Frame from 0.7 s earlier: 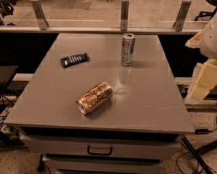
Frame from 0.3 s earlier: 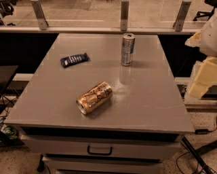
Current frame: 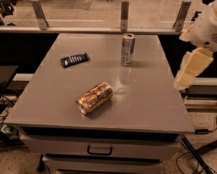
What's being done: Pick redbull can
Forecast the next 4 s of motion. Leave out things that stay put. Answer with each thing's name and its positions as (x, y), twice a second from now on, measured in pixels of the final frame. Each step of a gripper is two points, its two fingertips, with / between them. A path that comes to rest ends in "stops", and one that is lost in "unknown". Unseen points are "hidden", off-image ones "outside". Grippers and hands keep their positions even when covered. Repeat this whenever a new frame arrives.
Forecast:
silver and blue Red Bull can: (127, 50) (127, 50) (127, 50) (127, 50) (127, 50) (127, 50) (126, 46) (124, 42) (122, 37)
robot gripper: (179, 87)/(181, 38) (163, 74)/(171, 33) (146, 63)/(160, 31) (133, 55)/(149, 30) (125, 52)/(140, 30) (121, 51)/(135, 31) (120, 47)/(131, 30) (119, 41)/(126, 29) (118, 35)/(122, 27)

